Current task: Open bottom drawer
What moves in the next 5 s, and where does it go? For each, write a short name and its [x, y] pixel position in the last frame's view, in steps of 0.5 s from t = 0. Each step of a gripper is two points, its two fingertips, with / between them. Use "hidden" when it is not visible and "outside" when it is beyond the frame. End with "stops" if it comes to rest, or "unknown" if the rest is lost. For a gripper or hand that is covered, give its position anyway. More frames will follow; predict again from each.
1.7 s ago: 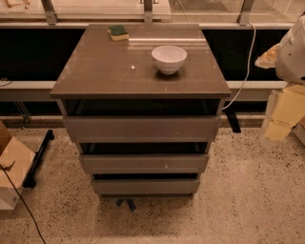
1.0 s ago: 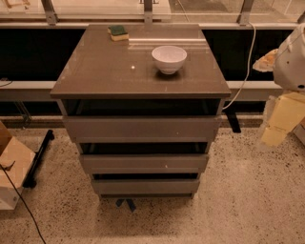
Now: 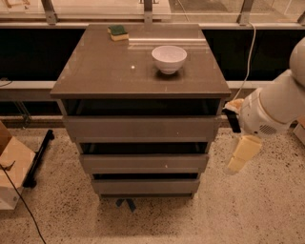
robot gripper with yellow fingers: [226, 106]/[228, 172] [222, 112]/[223, 175] [219, 117]/[217, 179] [210, 127]/[207, 186] [204, 136]/[198, 192] [201, 143]/[192, 195] [199, 150]/[188, 199] [197, 157]/[186, 202] [195, 161]/[183, 203] [192, 164]/[179, 206] [190, 172]/[176, 211]

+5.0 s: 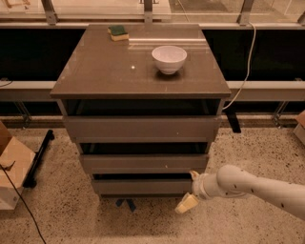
robot gripper with yellow fingers: [190, 172]/[176, 211] [187, 178]/[172, 213] [185, 179]/[170, 211] [184, 177]/[169, 208] [183, 176]/[168, 204] [183, 174]/[168, 201] [181, 175]/[169, 195] [179, 178]/[171, 191] [176, 182]/[172, 192] [175, 184]/[172, 192] [174, 184]/[172, 192]

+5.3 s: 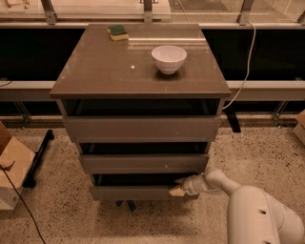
grey drawer: [144, 188] [144, 188] [144, 188] [144, 189] [144, 192] [144, 193] [144, 196] [145, 200] [145, 204] [145, 206] [145, 206]
robot gripper with yellow fingers: [175, 181]/[169, 193] [179, 177]/[165, 202] [177, 178]/[166, 202] [174, 183]/[167, 200] [173, 189]/[169, 200] [173, 191]/[169, 202] [173, 198]/[170, 211] [176, 205]/[170, 222] [178, 212]/[170, 232] [180, 216]/[170, 240] [179, 215]/[169, 240]

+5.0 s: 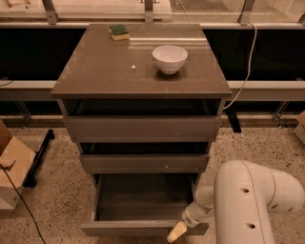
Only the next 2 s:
grey drawer: [145, 206] [145, 207] [144, 209] [144, 212] [144, 215]
robot gripper with yellow fingers: [179, 215]/[169, 240] [173, 222]/[164, 242] [171, 228]/[164, 242] [172, 233]/[165, 242] [173, 238]/[167, 242]

